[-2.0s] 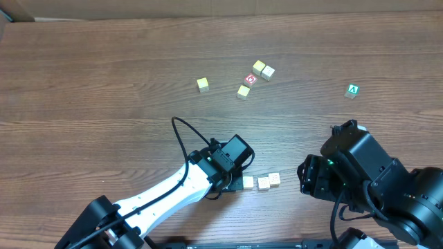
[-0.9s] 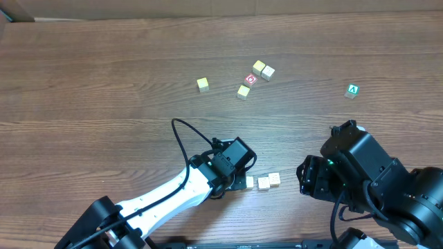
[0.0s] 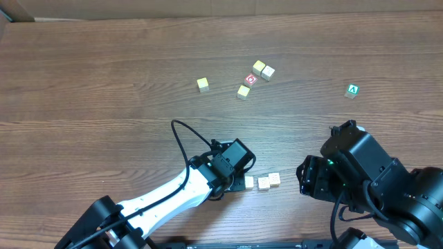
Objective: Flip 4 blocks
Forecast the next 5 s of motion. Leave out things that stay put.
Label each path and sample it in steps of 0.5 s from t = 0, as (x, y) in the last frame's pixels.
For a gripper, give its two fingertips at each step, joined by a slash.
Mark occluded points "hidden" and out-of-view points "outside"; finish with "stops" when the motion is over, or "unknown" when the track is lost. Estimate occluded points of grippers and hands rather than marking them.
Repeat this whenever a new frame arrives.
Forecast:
red-faced wooden block: hidden hidden hidden hidden (228, 184) (228, 184) (228, 184) (228, 184) (235, 183) (240, 183) (243, 183)
robot's left gripper: (228, 180)/(236, 179) (228, 179)/(238, 178) (230, 177)/(243, 176) (221, 181)/(235, 179) (225, 172)/(241, 171) (202, 162)/(209, 161) (204, 188)/(204, 188) (213, 188)/(213, 188) (225, 188)/(225, 188) (230, 187)/(230, 187) (232, 186)/(232, 186)
robot's right gripper: (300, 172)/(330, 178) (300, 173)/(330, 178) (300, 173)/(330, 177) (300, 173)/(330, 177) (300, 173)/(330, 177) (303, 173)/(329, 177) (310, 179)/(315, 179) (300, 183)/(305, 184) stops

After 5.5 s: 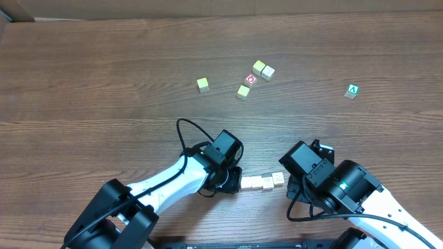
robot's left gripper: (231, 186)/(236, 187) (211, 178)/(220, 179) (207, 175)/(217, 176) (204, 174)/(214, 175) (201, 173)/(213, 174) stops
robot's right gripper: (300, 187)/(306, 188) (286, 172)/(292, 174) (274, 167)/(277, 168) (290, 178)/(290, 178) (288, 202)/(288, 202) (271, 203)/(271, 203) (267, 197)/(267, 197) (267, 193)/(267, 193) (266, 192)/(266, 192) stops

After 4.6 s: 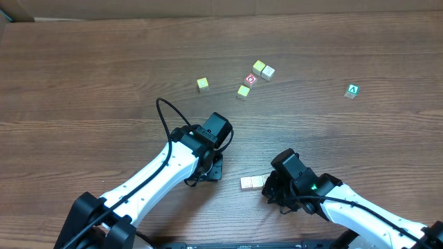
robot's left gripper: (199, 174)/(211, 175) (199, 174)/(211, 175) (199, 174)/(211, 175) (202, 175)/(209, 175) (207, 172)/(208, 172) (209, 173)/(209, 173) (218, 180)/(218, 180) (224, 184)/(224, 184) (228, 184)/(228, 184) (233, 185)/(233, 185) (233, 185)/(233, 185)
robot's right gripper: (266, 192)/(266, 192) (265, 184)/(265, 184) (278, 179)/(278, 179) (285, 168)/(285, 168) (291, 170)/(291, 170) (282, 178)/(282, 178) stops

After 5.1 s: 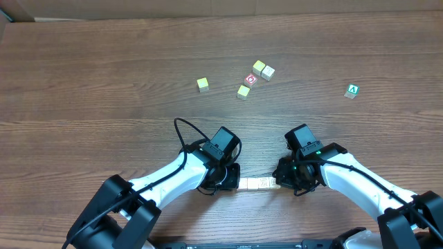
red-faced wooden block: (242, 184) (239, 185) (237, 184) (234, 183) (232, 181) (231, 180) (230, 179) (229, 177) (228, 176) stops
yellow-faced wooden block: (253, 184) (250, 185) (248, 185) (245, 185) (242, 184) (240, 184) (239, 183) (238, 182) stops
pale wooden block: (264, 183) (261, 185) (259, 186) (256, 187) (252, 187) (250, 188) (248, 188) (247, 187) (245, 187) stops
pale wooden block: (274, 183) (272, 186) (269, 187) (266, 189) (262, 191) (259, 193) (258, 193) (256, 193) (254, 194) (253, 194) (251, 197)
robot's left gripper: (233, 186)/(233, 186) (226, 186)/(226, 186) (226, 186)/(226, 186) (225, 185)/(225, 185) (222, 180)/(222, 180) (219, 174)/(219, 174) (218, 170)/(218, 170) (219, 168)/(219, 168) (221, 168)/(221, 168) (223, 166)/(223, 166) (223, 163)/(223, 163)
robot's right gripper: (280, 182)/(280, 182) (278, 186)/(278, 186) (277, 188)/(277, 188) (272, 194)/(272, 194) (269, 195)/(269, 195) (265, 200)/(265, 200) (263, 201)/(263, 201) (259, 202)/(259, 202) (258, 202)/(258, 202) (257, 202)/(257, 203) (253, 206)/(253, 206)

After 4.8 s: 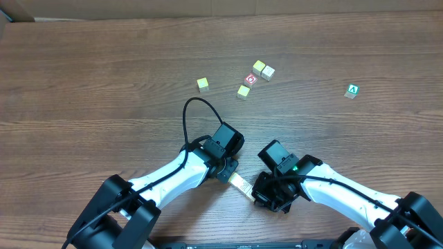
pale wooden block: (253, 195) (248, 199) (245, 201) (244, 201) (244, 201) (244, 201) (244, 201) (242, 202) stops
robot's left gripper: (223, 164)/(223, 164) (223, 163)/(223, 163) (224, 161)/(224, 161) (225, 161)/(225, 161) (226, 161)/(226, 161) (228, 160)/(228, 160) (229, 159)/(229, 159) (230, 159)/(230, 159) (232, 160)/(232, 160) (234, 161)/(234, 161) (236, 161)/(236, 161)
robot's right gripper: (256, 204)/(256, 204) (250, 208)/(250, 208) (247, 210)/(247, 210) (245, 210)/(245, 210) (245, 211)/(245, 211) (246, 211)/(246, 211) (245, 210)/(245, 210) (243, 212)/(243, 212) (240, 214)/(241, 214) stops

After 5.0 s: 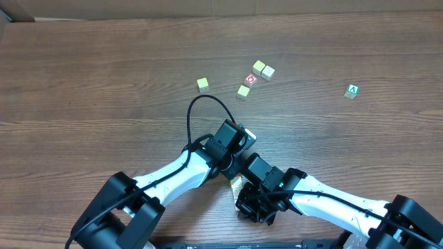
robot's left gripper: (236, 161)/(236, 161) (237, 160)/(237, 160) (237, 160)/(237, 160) (235, 160)/(235, 160) (233, 157)/(233, 157) (232, 154)/(232, 154) (232, 147)/(232, 147) (227, 144)/(227, 144) (191, 119)/(191, 119) (160, 113)/(160, 113) (102, 158)/(109, 156)
robot's right gripper: (240, 214)/(240, 214) (240, 214)/(240, 214) (239, 215)/(239, 215) (239, 215)/(239, 215) (239, 214)/(239, 214) (240, 212)/(240, 212) (240, 211)/(240, 211) (248, 212)/(248, 212) (289, 192)/(291, 193) (322, 138)/(351, 160) (359, 115)/(388, 150)

